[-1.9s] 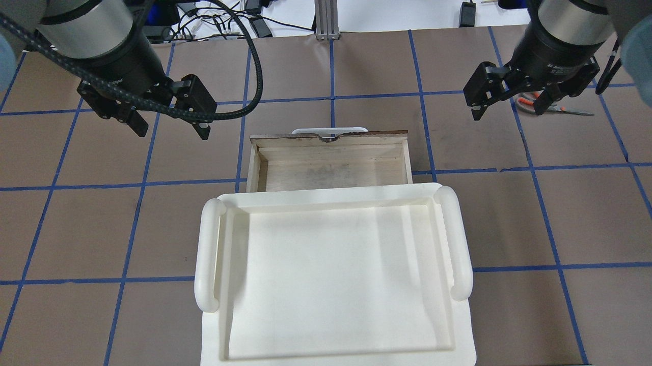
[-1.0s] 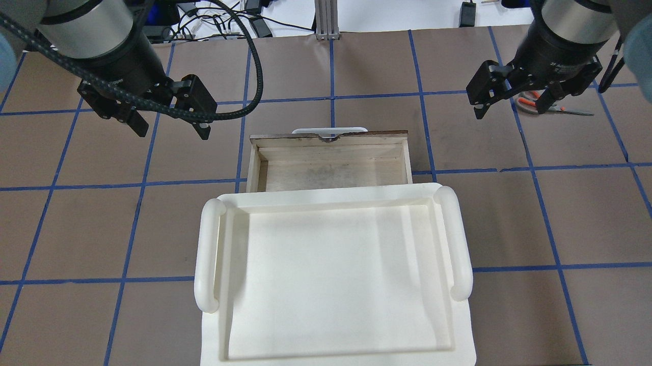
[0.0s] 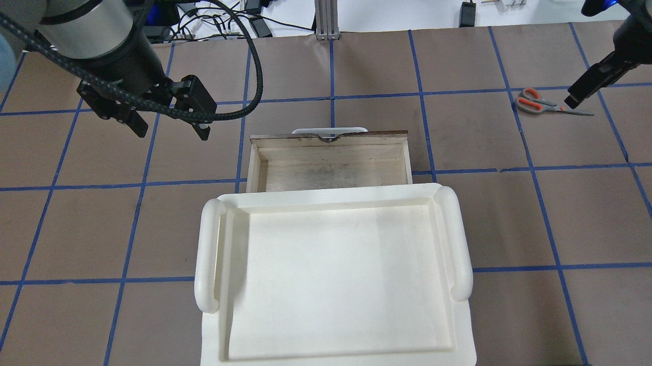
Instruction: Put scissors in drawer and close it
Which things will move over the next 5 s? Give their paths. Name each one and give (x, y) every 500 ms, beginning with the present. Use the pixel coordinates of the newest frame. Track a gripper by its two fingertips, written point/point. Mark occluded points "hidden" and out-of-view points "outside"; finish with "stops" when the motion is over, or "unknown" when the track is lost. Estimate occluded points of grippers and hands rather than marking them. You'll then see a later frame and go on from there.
orange and grey scissors: (548, 106) (548, 106) (548, 106) (548, 106) (548, 106) (548, 106) (548, 106) (548, 106) (548, 109) (551, 104) (562, 91)
robot's right gripper: (570, 103)/(606, 80) (593, 105)/(615, 76) (583, 107)/(592, 75) (570, 110)/(571, 80) (566, 111)/(566, 82) (565, 117)/(565, 91) (561, 121)/(560, 96) (557, 122)/(556, 98) (557, 119)/(555, 106) (560, 112)/(558, 103) (572, 99)/(570, 90)

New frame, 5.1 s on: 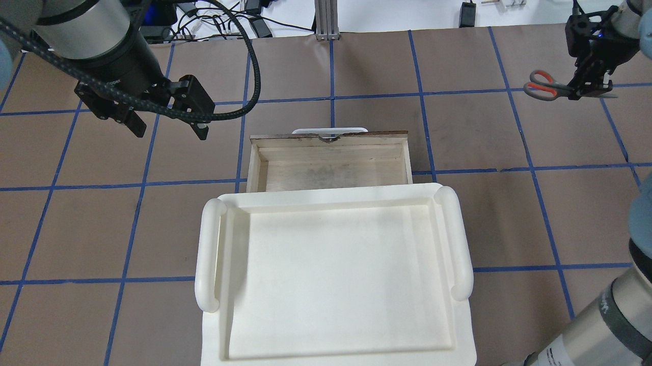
orange and grey scissors: (563, 88) (497, 98) (431, 107) (379, 124) (342, 150) (326, 163) (325, 170) (326, 177) stops
robot's left gripper: (146, 132)/(203, 134) (146, 133)/(203, 134) (146, 133)/(203, 134) (146, 133)/(203, 134) (146, 133)/(203, 135) (146, 133)/(203, 135) (146, 133)/(203, 135) (146, 133)/(203, 135) (150, 128)/(206, 129) (173, 103)/(225, 101) (208, 84)/(256, 81)
robot's right gripper: (573, 97)/(571, 87) (535, 87)/(535, 77) (444, 108)/(446, 98) (377, 138)/(378, 126) (340, 165)/(341, 153) (335, 173)/(335, 161) (335, 175)/(334, 163) (333, 178)/(334, 152) (362, 141)/(383, 107) (421, 102)/(462, 84) (432, 107)/(484, 101)

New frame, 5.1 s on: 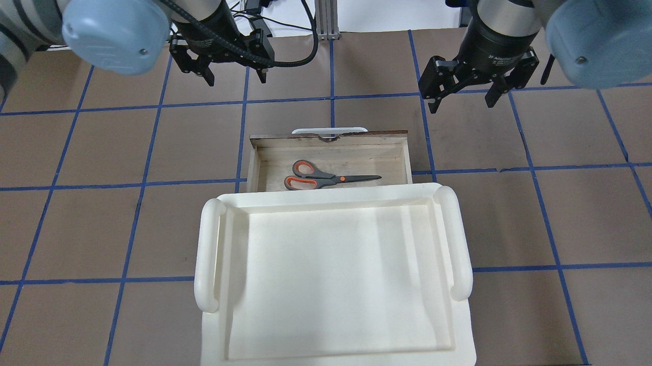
orange and grey scissors: (326, 177) (326, 177) (326, 177) (326, 177) (326, 177) (326, 177) (326, 177) (325, 181) (324, 193) (323, 204) hidden
wooden drawer with white handle: (329, 164) (329, 164) (329, 164) (329, 164) (329, 164) (329, 164) (329, 164) (329, 168) (328, 178) (328, 187) (326, 207)
robot's left gripper: (214, 81)/(262, 78) (250, 80)/(292, 74) (277, 83)/(316, 76) (296, 102)/(333, 98) (302, 118)/(338, 115) (302, 132)/(338, 130) (308, 138)/(344, 136) (307, 147)/(344, 143) (307, 151)/(345, 147) (308, 161)/(348, 156) (303, 181)/(344, 176)

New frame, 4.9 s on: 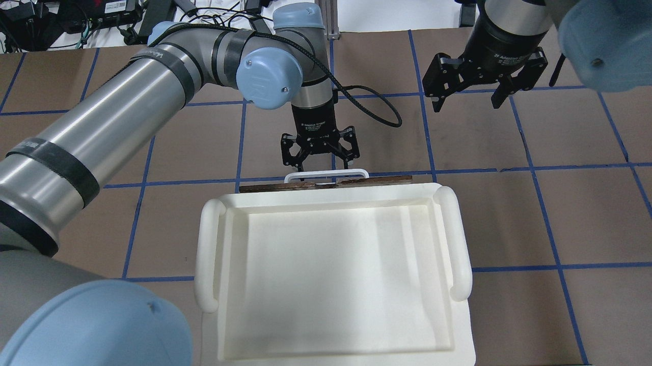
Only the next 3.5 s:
robot's left gripper: (304, 178)/(345, 173) (302, 197)/(344, 193) (303, 200)/(345, 196) (304, 202)/(346, 199) (297, 161)/(338, 157) (258, 120)/(305, 114) (199, 133)/(256, 123) (139, 111)/(194, 105)

